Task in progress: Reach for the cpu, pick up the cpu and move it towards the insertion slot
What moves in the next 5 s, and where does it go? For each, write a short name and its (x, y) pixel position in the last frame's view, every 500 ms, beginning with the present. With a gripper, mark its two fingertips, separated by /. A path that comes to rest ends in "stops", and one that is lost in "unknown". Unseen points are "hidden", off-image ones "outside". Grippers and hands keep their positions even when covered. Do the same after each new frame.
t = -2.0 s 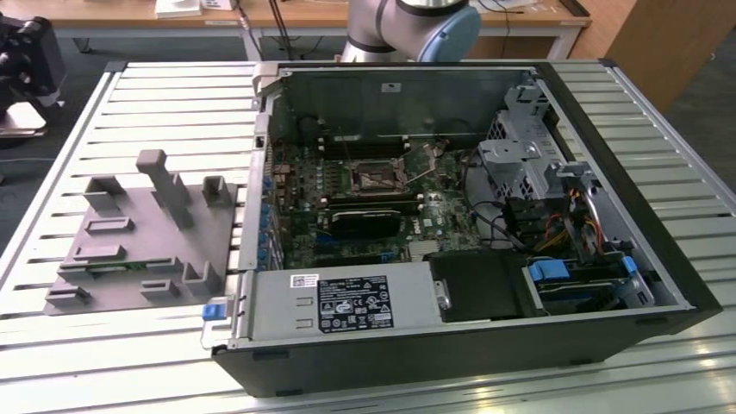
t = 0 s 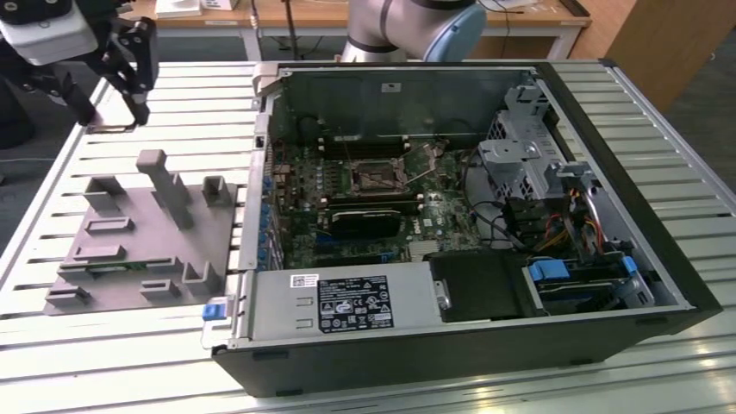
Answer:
silver square cpu: (110, 117) (126, 117) (146, 117) (162, 117) (176, 116) (188, 115) (201, 115) (219, 113) (237, 112) (255, 110) (272, 109)
gripper: (151, 119)/(105, 120) (166, 119)/(120, 120) (182, 118)/(137, 119) (199, 118)/(154, 118) (213, 117)/(168, 118) (224, 117)/(180, 118) (236, 117)/(192, 118) (252, 116)/(209, 117) (269, 115)/(227, 116) (287, 114)/(245, 115) (302, 112)/(260, 113)

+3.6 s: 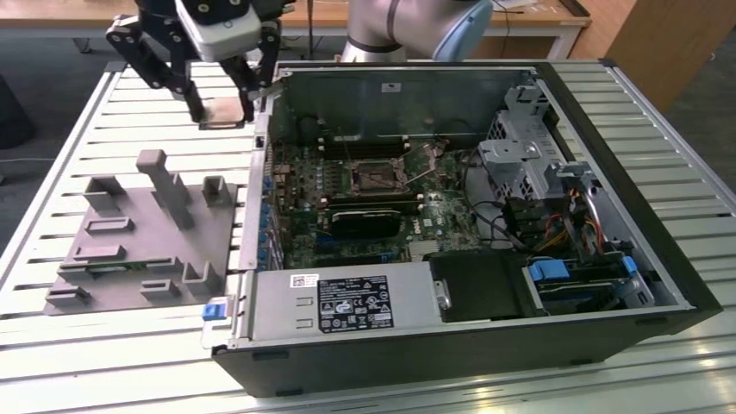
silver square cpu: (222, 113) (241, 111) (259, 110) (275, 108) (290, 107) (303, 105) (316, 104) (330, 102) (344, 101) (357, 99) (371, 98)
gripper: (255, 116)/(212, 117) (273, 115)/(230, 116) (290, 114)/(248, 114) (304, 112)/(263, 113) (318, 111)/(278, 111) (330, 108)/(290, 109) (343, 107)/(304, 107) (356, 105)/(317, 106) (369, 104)/(330, 105) (382, 103)/(344, 103) (395, 102)/(357, 102)

